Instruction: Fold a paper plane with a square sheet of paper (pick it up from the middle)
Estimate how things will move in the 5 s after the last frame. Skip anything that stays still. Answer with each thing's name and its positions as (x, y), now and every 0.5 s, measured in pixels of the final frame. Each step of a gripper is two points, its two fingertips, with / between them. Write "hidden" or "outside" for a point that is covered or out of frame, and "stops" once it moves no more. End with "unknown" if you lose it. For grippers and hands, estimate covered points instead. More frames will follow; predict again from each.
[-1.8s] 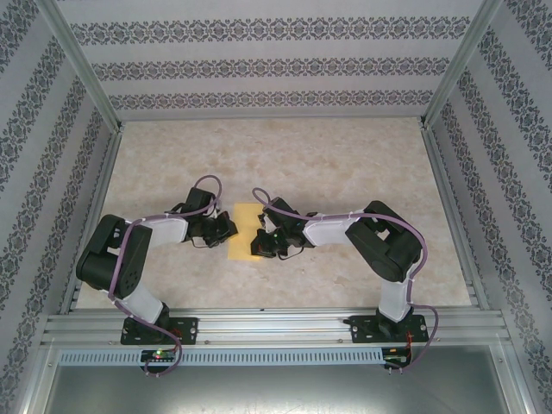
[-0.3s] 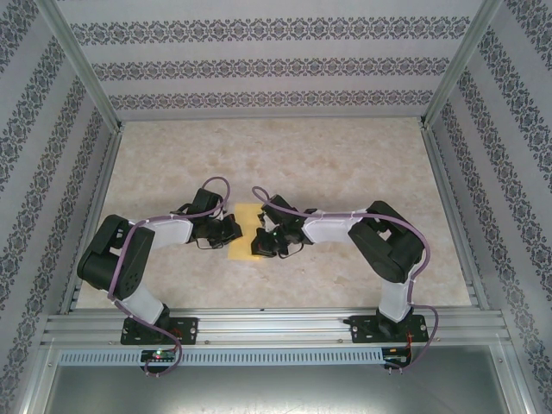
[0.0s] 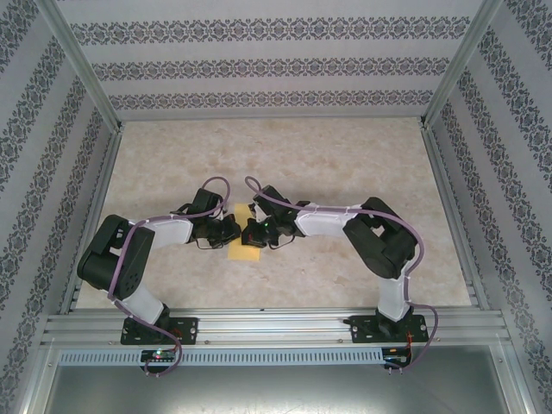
robot's right gripper: (243, 244)/(243, 244) (250, 253)/(250, 253) (260, 264)/(260, 264) (259, 242)/(265, 245) (257, 242)/(264, 245) (257, 240)/(263, 244) (255, 236)/(262, 241) (261, 234)/(269, 239) (253, 248)/(260, 252) stops

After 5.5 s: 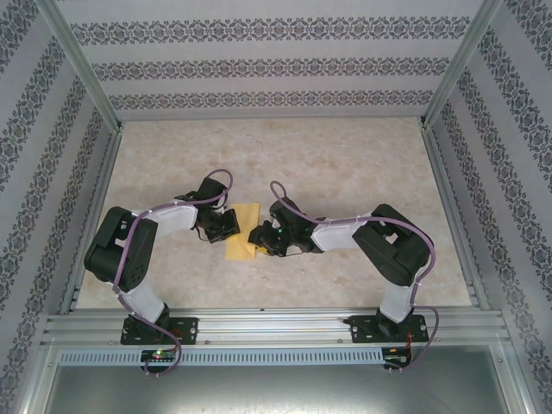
yellow paper sheet: (243, 231) (242, 231) (241, 231) (241, 231) (243, 230) (258, 216) (301, 180) (281, 231) (274, 233) (267, 235) (265, 235)
robot's left gripper: (237, 234)/(237, 233) (236, 233)/(237, 233) (235, 233)/(236, 233) (234, 234)/(235, 234) (234, 233)/(234, 233) (218, 217)/(224, 215) (191, 219)/(200, 215) (167, 223)/(175, 218) (176, 227)/(184, 222) (201, 225)/(208, 220) (226, 220)/(232, 216)
robot's right gripper: (249, 242)/(255, 247) (248, 233)/(254, 238) (246, 233)/(251, 237) (245, 238)/(249, 241) (247, 240)/(247, 240) (256, 227)/(257, 227) (320, 199)/(321, 199) (267, 240)/(273, 237) (252, 238)/(255, 238) (251, 250)/(253, 251) (249, 242)/(251, 243)

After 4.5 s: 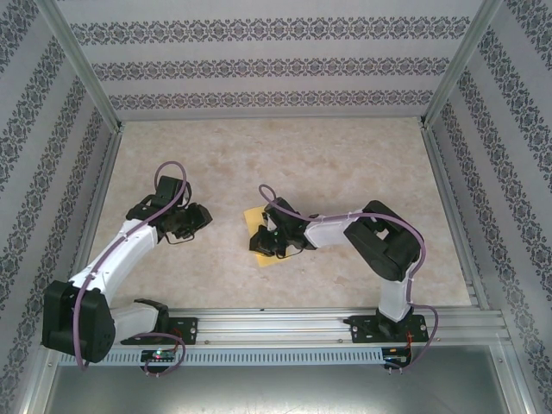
robot's left gripper: (201, 225)/(208, 220) (226, 219)/(233, 216) (252, 212)/(256, 210) (252, 218)/(255, 216) stops
robot's right gripper: (251, 250)/(253, 251) (249, 241)/(251, 243) (278, 232)/(284, 235) (275, 239)/(283, 243) (274, 240)/(283, 244) (273, 232)/(281, 237) (273, 232)/(281, 237) (272, 234)/(280, 238) (274, 233)/(282, 237) (269, 234)/(276, 238) (272, 236)/(280, 241)

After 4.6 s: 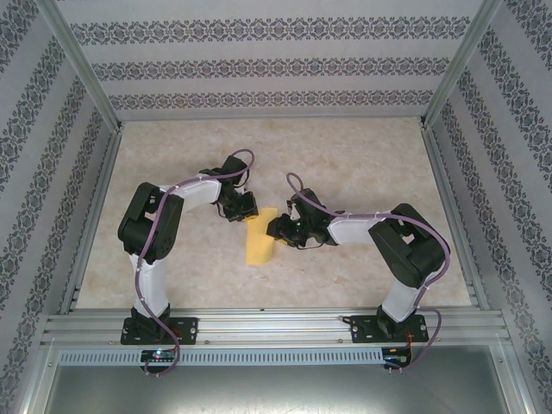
robot's left gripper: (252, 218)/(255, 217) (252, 218)/(255, 217) (252, 219)/(255, 217) (252, 219)/(255, 217) (252, 219)/(254, 218) (251, 219)/(254, 218) (249, 219)/(256, 216) (248, 233)/(260, 233) (250, 255)/(263, 264) (268, 257)/(283, 272) (264, 254)/(279, 271)
robot's right gripper: (268, 233)/(276, 238) (273, 239)/(281, 245) (273, 245)/(281, 251) (272, 251)/(280, 257) (266, 250)/(273, 256) (261, 229)/(269, 236) (265, 238)/(269, 241) (267, 232)/(271, 236) (265, 229)/(269, 231) stops

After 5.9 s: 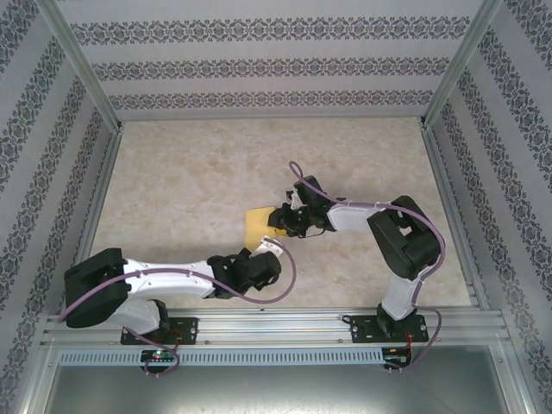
robot's left gripper: (263, 258)/(264, 259) (258, 253)/(259, 253) (257, 253)/(258, 253) (257, 246)/(257, 246) (251, 243)/(251, 243) (249, 244)/(249, 244) (249, 244)/(250, 244) (249, 244)/(249, 244) (249, 244)/(250, 244) (251, 244)/(251, 244) (255, 242)/(256, 242)
robot's right gripper: (268, 225)/(274, 229) (271, 214)/(273, 215) (265, 222)/(266, 222) (270, 227)/(272, 227) (270, 227)/(272, 227) (270, 227)/(272, 227) (270, 227)/(272, 227) (270, 227)/(272, 227) (270, 227)/(272, 227) (278, 210)/(281, 210) (269, 251)/(270, 251)

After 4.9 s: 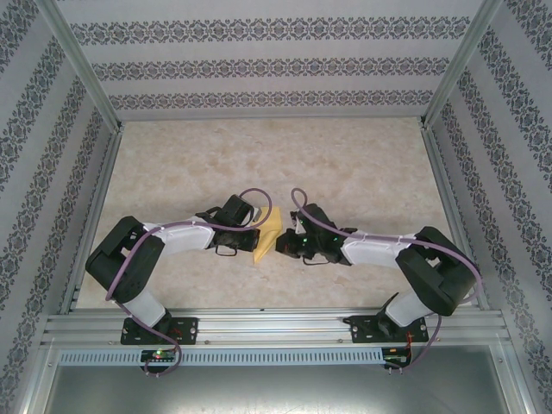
robot's right gripper: (276, 247)/(276, 247) (272, 243)/(272, 243) (273, 212)/(273, 213) (276, 222)/(276, 222) (276, 222)/(276, 222) (276, 222)/(276, 222) (276, 222)/(276, 222) (276, 222)/(276, 222) (276, 222)/(276, 222) (278, 217)/(279, 218) (278, 227)/(278, 227)

